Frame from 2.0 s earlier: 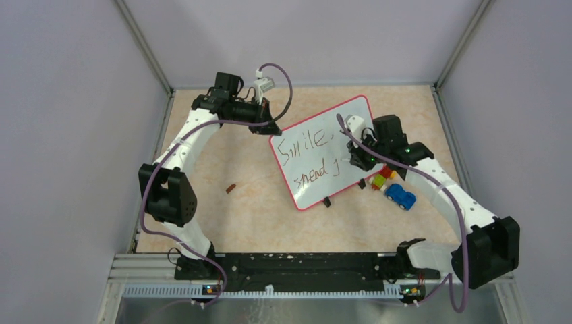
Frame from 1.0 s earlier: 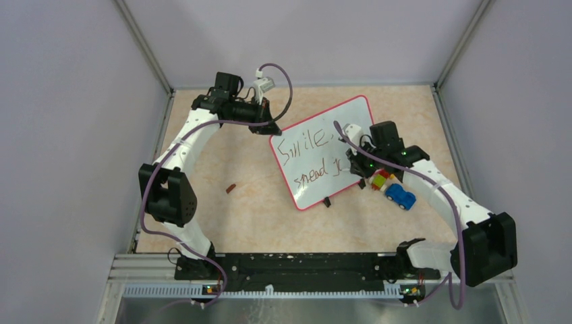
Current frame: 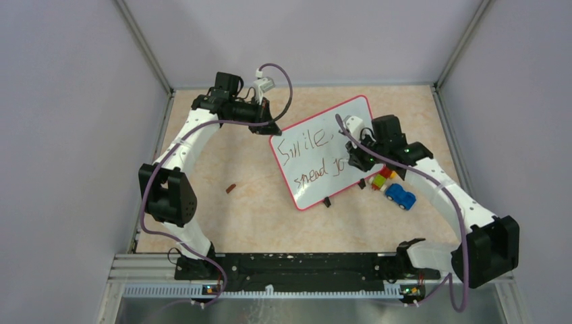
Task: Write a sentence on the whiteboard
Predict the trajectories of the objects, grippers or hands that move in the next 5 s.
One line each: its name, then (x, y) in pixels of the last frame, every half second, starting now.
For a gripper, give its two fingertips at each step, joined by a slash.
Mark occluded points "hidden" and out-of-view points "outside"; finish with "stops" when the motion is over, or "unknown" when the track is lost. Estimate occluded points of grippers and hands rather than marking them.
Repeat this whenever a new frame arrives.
white marker pen: (354, 163) (363, 163) (362, 166) (361, 164) (360, 162) (360, 162) (361, 162) (362, 164) (365, 156) (364, 159) (364, 171)
robot's right gripper: (351, 161)/(352, 159) (360, 161)/(361, 160) (358, 164)/(360, 163) (357, 164)/(359, 163) (356, 161)/(357, 160) (357, 160)/(359, 159) (358, 160)/(359, 159) (359, 162)/(361, 161) (362, 153)/(363, 151) (362, 160)/(363, 159) (355, 172)/(357, 171)

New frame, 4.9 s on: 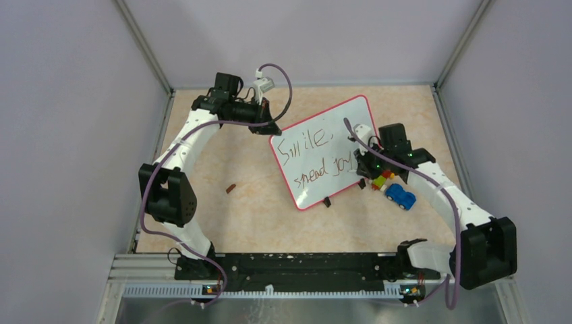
white marker pen: (363, 171) (368, 168) (369, 167) (365, 163) (359, 156) (352, 155) (349, 156) (349, 156) (349, 156) (345, 155) (339, 159)
red-brown marker cap: (231, 188) (231, 188) (231, 188) (231, 188) (231, 188) (231, 188) (231, 188) hidden hidden (240, 124) (262, 141)
robot's left gripper: (282, 133)/(282, 133) (282, 133)/(282, 133) (282, 133)/(282, 133) (282, 137)/(285, 140) (252, 111)/(264, 119) (204, 164)/(218, 168) (211, 188)/(223, 196) (224, 187)/(234, 196) (229, 187)/(230, 188) (229, 156)/(229, 156) (279, 150)/(279, 150)
robot's right gripper: (358, 171)/(359, 170) (360, 168)/(361, 166) (366, 167)/(368, 166) (364, 161)/(365, 159) (356, 153)/(357, 152) (351, 153)/(352, 152) (348, 154)/(349, 153) (348, 154)/(349, 153) (348, 154)/(350, 153) (346, 154)/(347, 153) (339, 157)/(339, 156)

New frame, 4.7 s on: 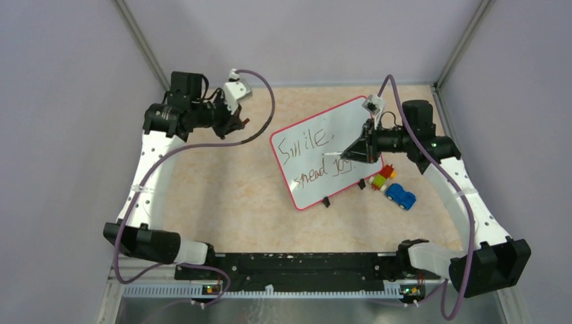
white marker pen: (342, 155) (336, 163) (330, 170) (326, 173) (324, 173) (323, 172) (319, 171) (315, 170) stops
red-brown marker cap: (244, 123) (278, 158) (299, 178) (300, 177) (301, 177) (304, 176) (300, 175) stops
robot's left gripper: (244, 126)/(244, 126) (291, 175)/(291, 175) (296, 177)/(296, 177) (297, 179)/(297, 179) (299, 180)/(299, 180) (302, 178)/(302, 178) (303, 176)/(303, 176) (296, 143)/(301, 166) (277, 162)/(281, 183) (291, 168)/(292, 181) (296, 176)/(296, 179)
robot's right gripper: (342, 154)/(343, 153) (336, 161)/(336, 160) (330, 172)/(330, 171) (329, 173)/(329, 172) (326, 173)/(326, 172) (322, 174)/(323, 173) (317, 172)/(318, 171) (314, 169)/(315, 168) stops

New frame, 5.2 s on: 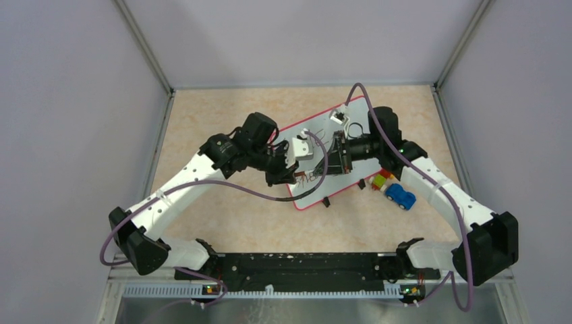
white marker pen: (316, 172) (316, 171) (317, 172) (317, 172) (317, 169) (264, 128) (219, 129) (225, 169) (228, 176) stops
red-brown marker cap: (299, 175) (299, 174) (300, 175) hidden hidden hidden (213, 147) (218, 183) (221, 190) stops
robot's left gripper: (296, 179)/(297, 182) (297, 180)/(297, 182) (298, 171)/(299, 182) (303, 165)/(304, 182) (308, 172)/(308, 172) (269, 123)/(269, 123) (219, 142)/(219, 142) (226, 181)/(226, 181) (226, 185)/(230, 186) (220, 179)/(238, 183) (204, 117)/(224, 124)
robot's right gripper: (313, 172)/(313, 171) (312, 172)/(312, 171) (313, 173)/(313, 172) (313, 173)/(313, 172) (312, 171)/(312, 170) (339, 140)/(343, 134) (362, 134)/(369, 130) (366, 143)/(378, 137) (366, 144)/(378, 139) (366, 146)/(378, 140) (383, 133)/(397, 127)

